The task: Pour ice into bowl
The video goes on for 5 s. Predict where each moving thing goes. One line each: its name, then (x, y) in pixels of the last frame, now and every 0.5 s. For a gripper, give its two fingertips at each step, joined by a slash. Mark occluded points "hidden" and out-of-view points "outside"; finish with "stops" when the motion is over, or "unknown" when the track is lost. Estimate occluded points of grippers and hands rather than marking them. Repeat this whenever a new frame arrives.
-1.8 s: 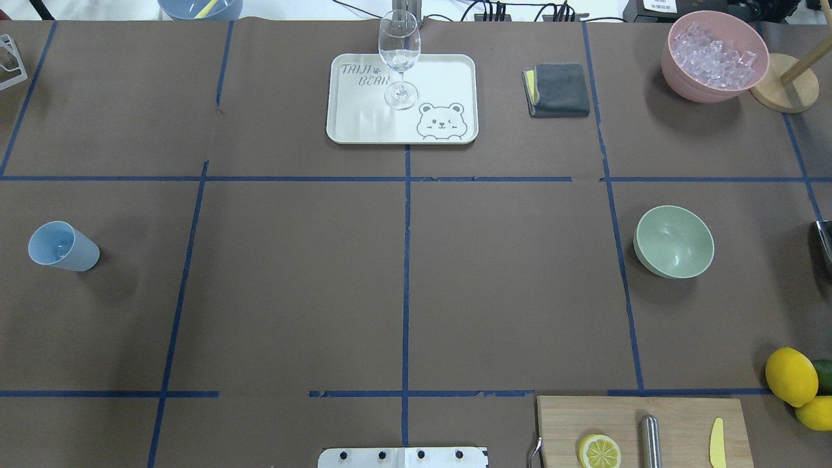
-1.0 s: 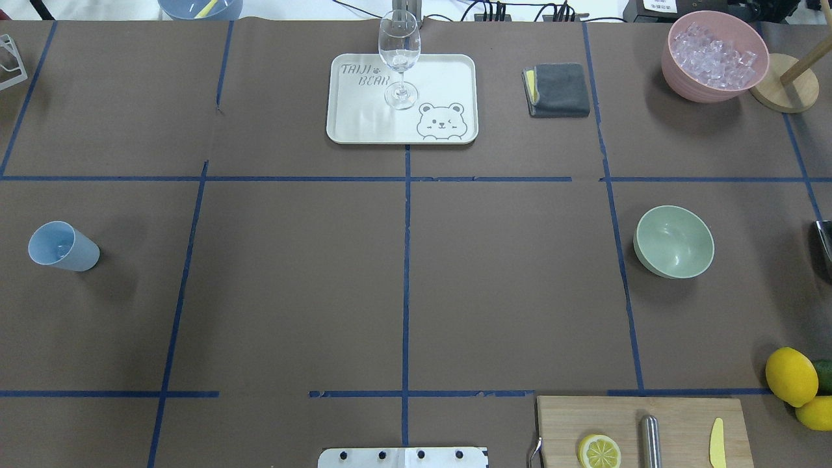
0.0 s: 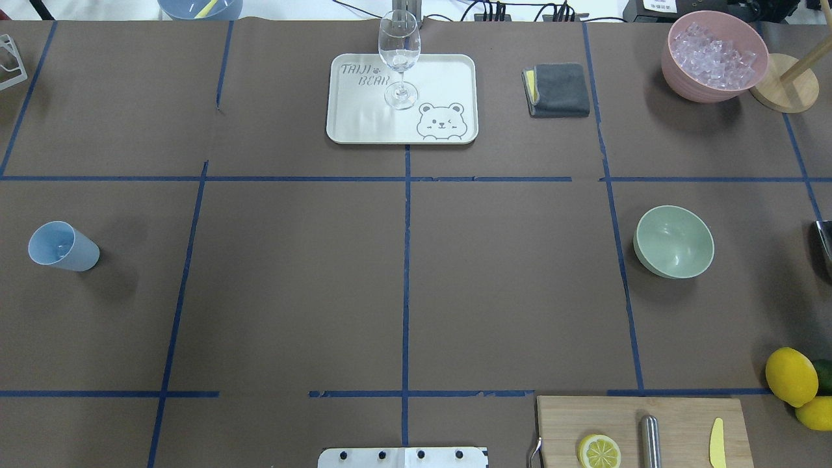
green bowl: (673, 242) (673, 242) (673, 242) (674, 245) (662, 249) (600, 244) (475, 247) (358, 249) (312, 247) stops
robot's left gripper: outside outside outside outside outside outside/(44, 278) outside/(51, 279) outside/(49, 270) outside/(54, 257) (14, 260)/(70, 257) (32, 260)/(86, 257)
robot's right gripper: (814, 169)/outside (740, 211)/(783, 219) (692, 243)/(735, 248) (691, 255)/(718, 257) (696, 258)/(698, 259) (633, 239)/(635, 239) (485, 251)/(488, 251) (393, 260)/(395, 261) (348, 257)/(350, 258) (339, 256)/(345, 257) (306, 240)/(352, 251)

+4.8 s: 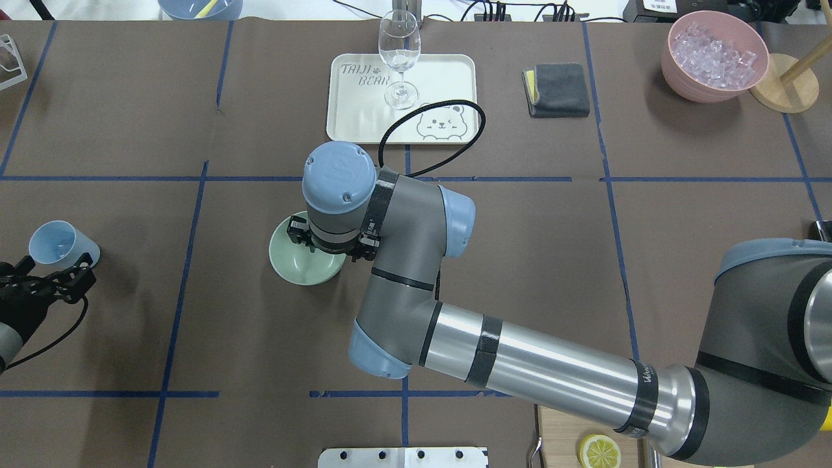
light blue cup: (64, 247) (64, 247) (64, 247) (63, 246) (63, 246) (61, 246) (64, 216) (88, 189) (136, 181) (184, 176) (200, 172)
small batch of ice cubes: (69, 251) (69, 251) (69, 251) (68, 251) (68, 251) (67, 251) (69, 222) (93, 196) (139, 190) (187, 185) (200, 180)
robot's left gripper: (31, 260)/(85, 257) (32, 261)/(85, 258) (49, 259)/(101, 255) (48, 259)/(100, 255) (42, 255)/(93, 251) (45, 250)/(93, 246) (54, 224)/(94, 222) (75, 185)/(116, 190) (135, 183)/(174, 193) (175, 173)/(212, 189) (182, 166)/(223, 181)
robot's right gripper: (318, 249)/(351, 256) (302, 226)/(353, 238) (310, 211)/(363, 223) (330, 207)/(384, 216) (361, 214)/(415, 222) (385, 216)/(439, 223) (397, 217)/(451, 223) (414, 223)/(468, 229) (448, 233)/(501, 239) (462, 236)/(516, 242) (463, 237)/(517, 242)

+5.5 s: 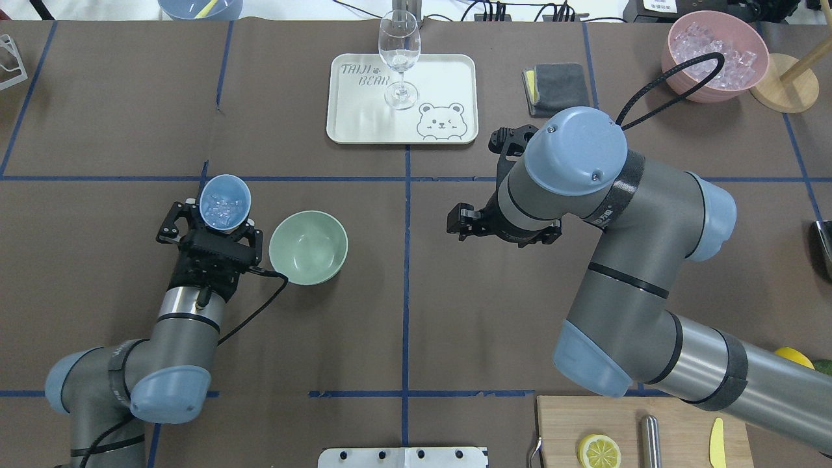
light blue cup: (225, 203) (256, 209) (254, 209) (247, 209) (242, 207) (239, 205) (235, 203) (234, 199) (232, 196) (217, 199) (181, 206)
small batch of ice cubes: (224, 207) (252, 213) (252, 213) hidden hidden hidden (295, 237) (313, 256) stops
robot's left gripper: (203, 190)/(243, 204) (231, 192)/(265, 211) (233, 185)/(256, 208) (235, 183)/(246, 206) (236, 181)/(237, 203) (235, 180)/(232, 201) (235, 178)/(227, 198) (235, 176)/(227, 196) (231, 167)/(226, 190) (220, 170)/(220, 199) (179, 170)/(196, 204)

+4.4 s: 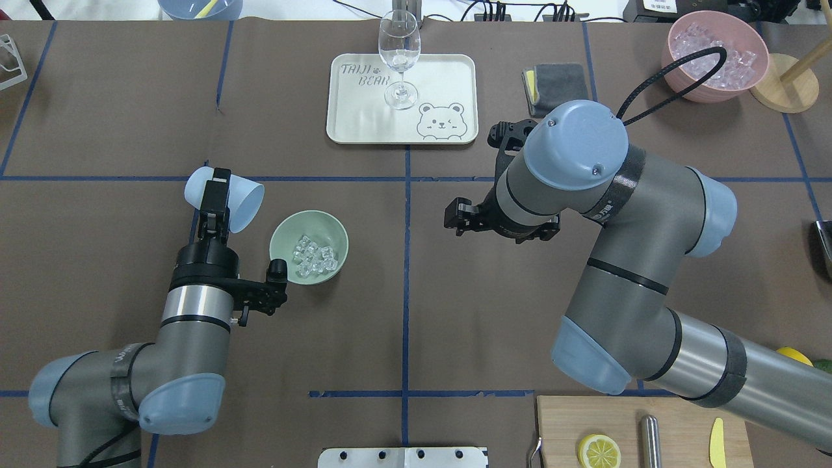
light blue cup: (225, 198) (188, 204) (152, 211) (113, 216) (69, 216) (41, 215) (50, 220) (62, 229) (68, 236) (74, 243) (74, 244)
robot's left gripper: (223, 169)/(221, 197) (192, 166)/(204, 200) (130, 188)/(162, 219) (65, 203)/(106, 226) (51, 212)/(91, 223) (33, 213)/(72, 218) (46, 215)/(84, 217) (56, 227)/(94, 230) (61, 231)/(99, 235) (57, 236)/(105, 241) (35, 240)/(84, 251)

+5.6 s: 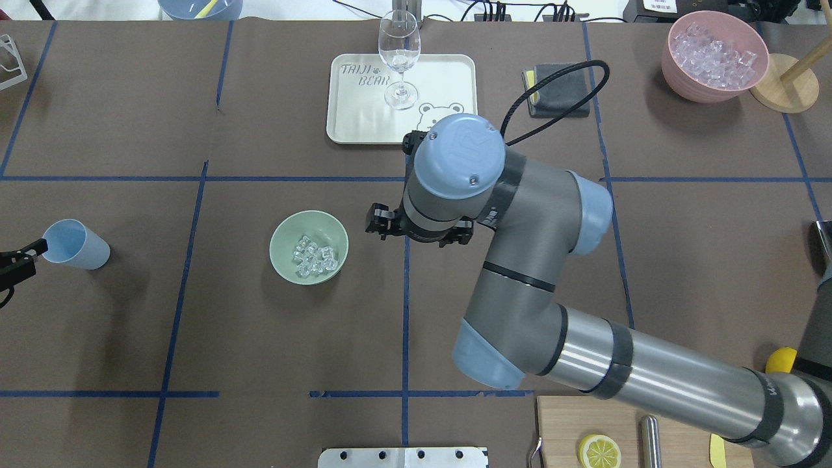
green bowl: (308, 247) (308, 247) (308, 247) (307, 249) (314, 241) (369, 224) (490, 225) (611, 226) (678, 232) (701, 239) (703, 238)
small batch of ice cubes: (313, 256) (313, 256) (313, 256) (313, 258) (320, 251) (372, 236) (487, 237) (601, 237) (665, 243) (688, 250) (690, 250)
robot's left gripper: outside/(45, 244) outside/(25, 220) outside/(16, 202) outside/(15, 192) outside outside outside outside stops
robot's right gripper: (387, 235)/(440, 241) (330, 232)/(381, 239) (323, 244)/(369, 249) (339, 255)/(354, 257) (337, 251)/(340, 252) (404, 225)/(407, 225) (548, 215)/(551, 215) (654, 228)/(657, 229) (716, 235)/(719, 235) (729, 241)/(736, 242) (758, 224)/(804, 226)

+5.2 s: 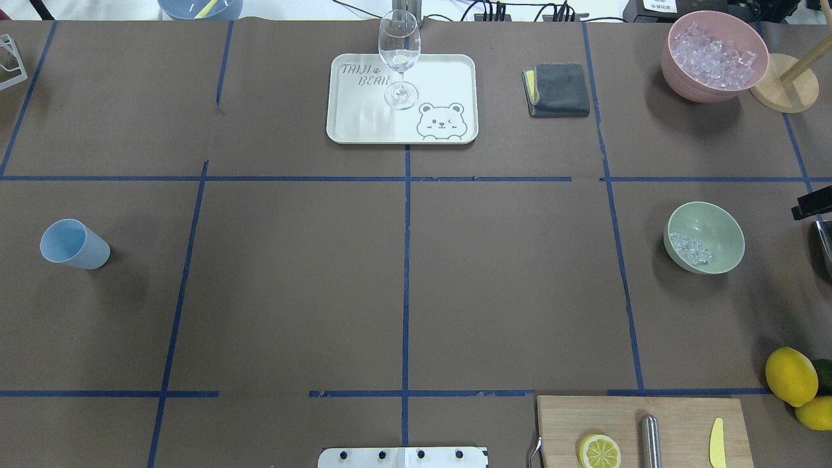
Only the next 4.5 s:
robot's right gripper: (798, 213)/outside outside outside outside outside outside outside outside outside outside

